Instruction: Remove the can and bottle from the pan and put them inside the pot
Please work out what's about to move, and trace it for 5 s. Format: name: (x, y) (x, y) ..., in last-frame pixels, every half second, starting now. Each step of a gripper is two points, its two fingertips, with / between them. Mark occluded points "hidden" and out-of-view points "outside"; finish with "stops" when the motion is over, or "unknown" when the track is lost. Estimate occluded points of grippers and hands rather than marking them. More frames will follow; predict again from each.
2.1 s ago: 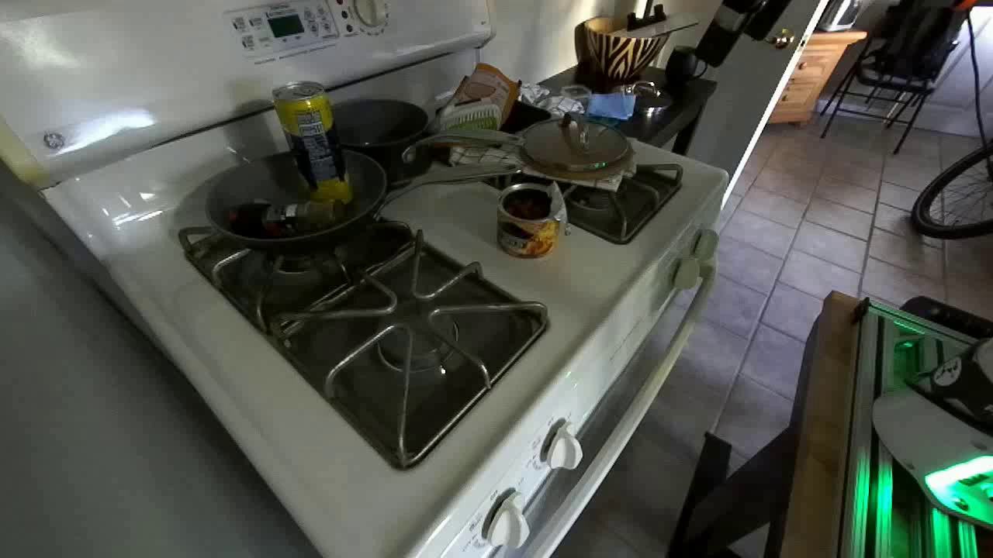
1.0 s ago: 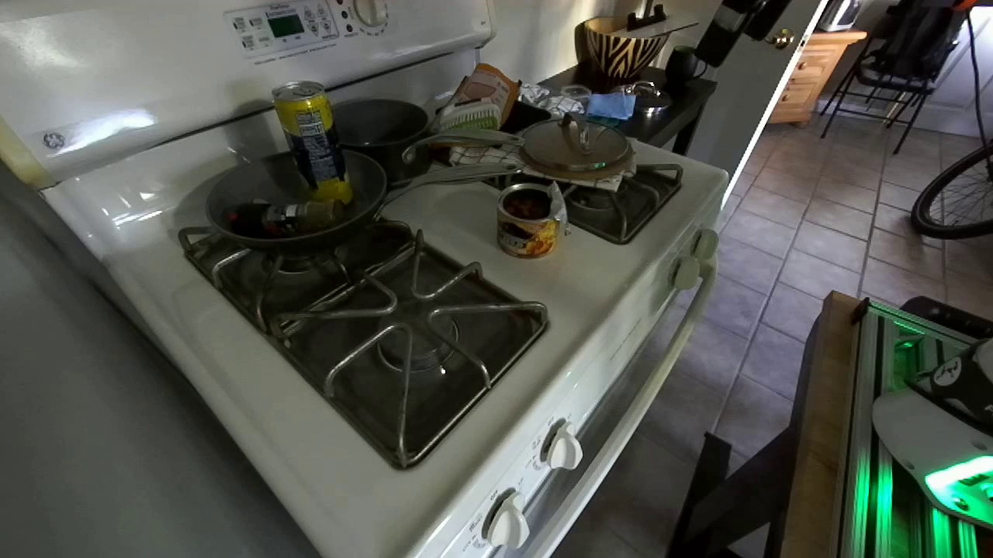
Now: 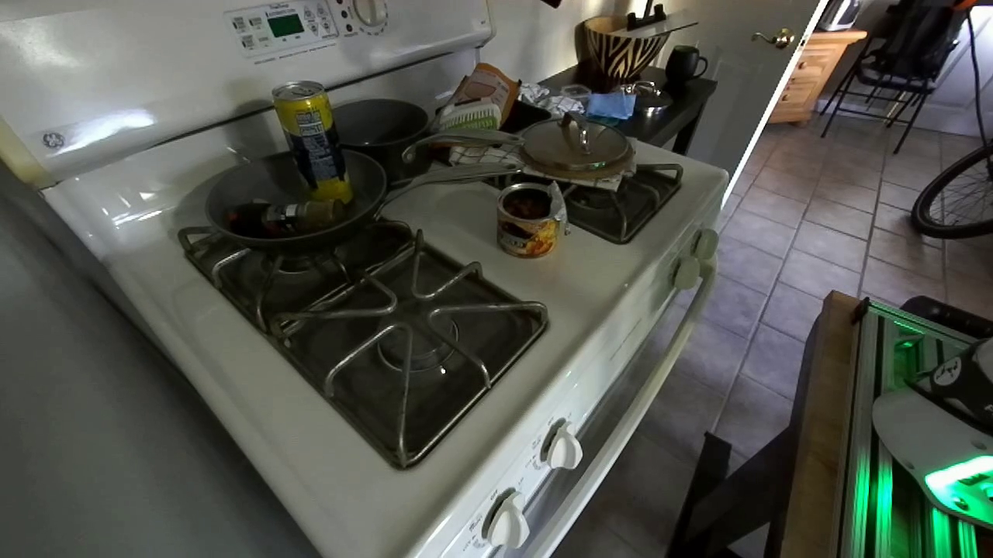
gripper: outside/(551, 1) outside outside/(509, 0) (424, 3)/(411, 36) outside/(368, 16) outside/(360, 25) (365, 39)/(323, 74) (339, 80)/(310, 114) (324, 79)/(301, 114) (321, 96)/(298, 129) (304, 110)/(289, 134)

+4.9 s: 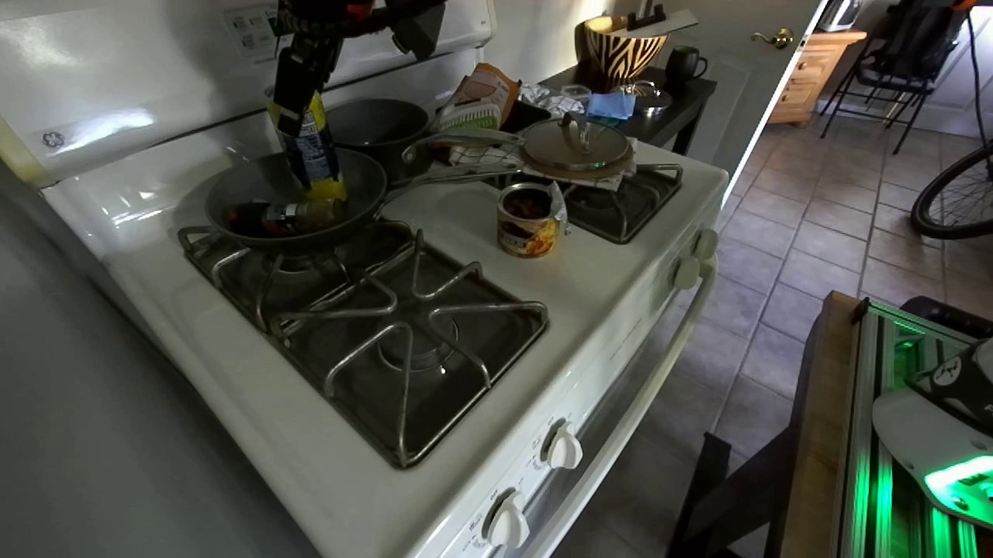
yellow and blue drink can: (310, 144) (315, 85) (320, 26) (354, 62) (362, 85) (382, 114) (385, 123) stops
gripper: (306, 109)/(290, 133) (288, 83)/(270, 107) outside (360, 21)/(333, 39) (369, 50)/(342, 67) (389, 82)/(363, 99) (391, 87)/(364, 106) (386, 50)/(346, 75) (318, 36)/(278, 70) (321, 90)/(290, 130) (317, 169)/(296, 215)

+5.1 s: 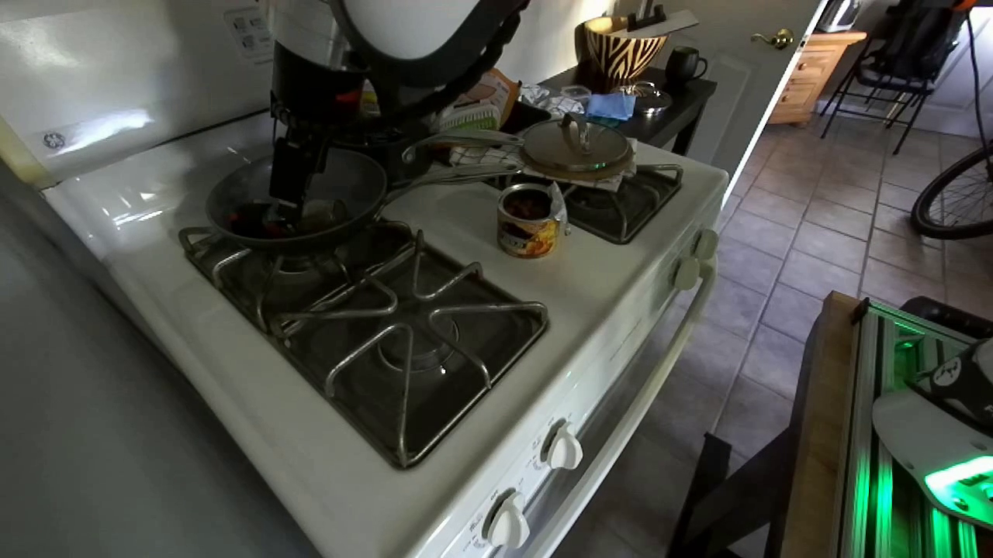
dark bottle with red label: (285, 219) (285, 219) (286, 218) (287, 212) (255, 79) hidden hidden (430, 43) (430, 78) (420, 94) (411, 101)
gripper: (313, 170)/(292, 216) (301, 184)/(284, 222) (308, 192)/(294, 226) (316, 206)/(307, 229) (277, 80)/(258, 99) outside outside/(384, 3) (447, 44)/(424, 54) (448, 82)/(426, 93) (440, 97)/(418, 109) (418, 101)/(396, 113)

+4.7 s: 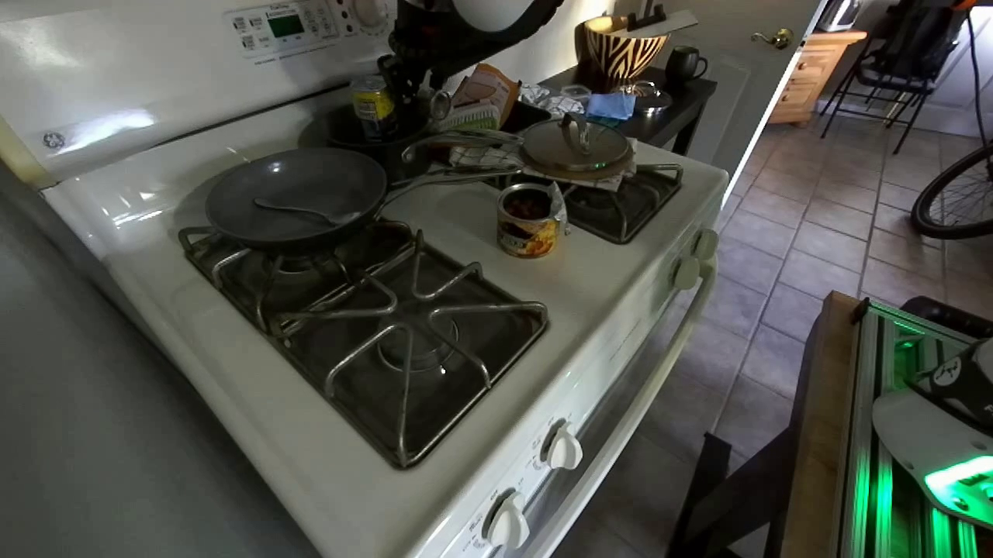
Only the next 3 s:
yellow and blue drink can: (377, 124) (369, 124) (362, 124) (356, 123) (358, 121) (354, 125) (351, 127)
dark bottle with red label: (416, 98) (408, 103) (400, 109) (393, 118) (388, 141) stops
gripper: (432, 97)/(411, 109) (416, 107)/(395, 119) (415, 114)/(394, 126) (411, 121)/(390, 134) (418, 150)/(399, 164) (416, 132)/(384, 154) (401, 55)/(347, 73)

